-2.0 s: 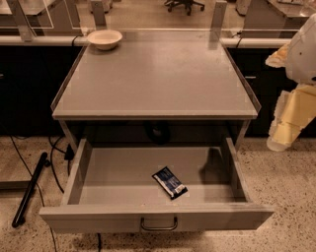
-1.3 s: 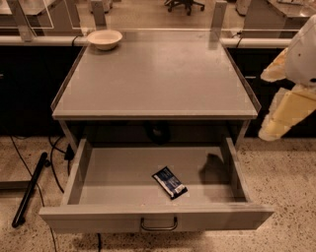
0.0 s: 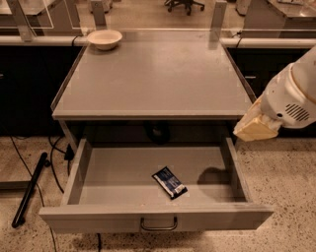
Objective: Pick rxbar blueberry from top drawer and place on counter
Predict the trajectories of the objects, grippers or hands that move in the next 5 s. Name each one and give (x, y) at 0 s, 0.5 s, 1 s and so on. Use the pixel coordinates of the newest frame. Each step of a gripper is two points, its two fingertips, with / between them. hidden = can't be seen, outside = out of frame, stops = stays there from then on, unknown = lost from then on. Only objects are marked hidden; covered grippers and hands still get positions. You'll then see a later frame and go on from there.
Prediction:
robot gripper with yellow fingers: (236, 134)/(235, 130) (225, 140)/(225, 136) (215, 144)/(215, 140) (205, 149)/(206, 145) (194, 157)/(194, 153) (184, 161)/(185, 158) (177, 166)/(179, 162) (174, 168)/(176, 165) (170, 170)/(172, 167) (174, 166)/(176, 163) (169, 175)/(182, 152)

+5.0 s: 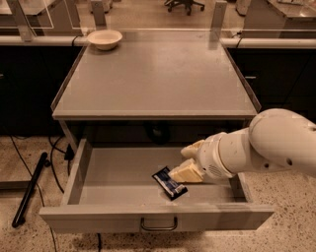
robot gripper with yellow fingers: (169, 175)/(182, 152) (167, 190)/(191, 141) (165, 187)/(188, 142) (162, 185)/(184, 146) (162, 189)/(184, 150) (163, 184)/(181, 153) (166, 177)/(176, 159) (162, 188)/(179, 156) (158, 194)/(178, 159) (155, 196)/(176, 163) (156, 197)/(175, 167)

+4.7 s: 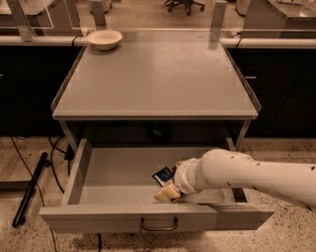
dark blue snack bar: (169, 183) (169, 183) (169, 184) (168, 185) (168, 184) (168, 171) (172, 160) (172, 158) (176, 148) (182, 132) (187, 108)
robot gripper with yellow fingers: (155, 197)/(175, 165) (157, 197)/(175, 169) (159, 193)/(173, 172) (160, 189)/(172, 173) (161, 189)/(171, 173) (162, 177)/(167, 161) (167, 166)/(170, 150) (167, 164)/(170, 147) (170, 155)/(173, 138) (178, 140)/(180, 122) (183, 115)/(185, 96)

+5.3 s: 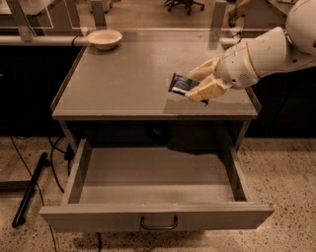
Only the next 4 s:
dark blue snack bar: (190, 89) (187, 89) (184, 89) (177, 91) (174, 96) (172, 99) (168, 98) stops
robot gripper with yellow fingers: (186, 96)/(188, 76) (183, 96)/(184, 76) (181, 95)/(180, 76) (174, 97)/(173, 78) (172, 103)/(170, 84) (169, 106)/(167, 87) (165, 105)/(164, 87) stops

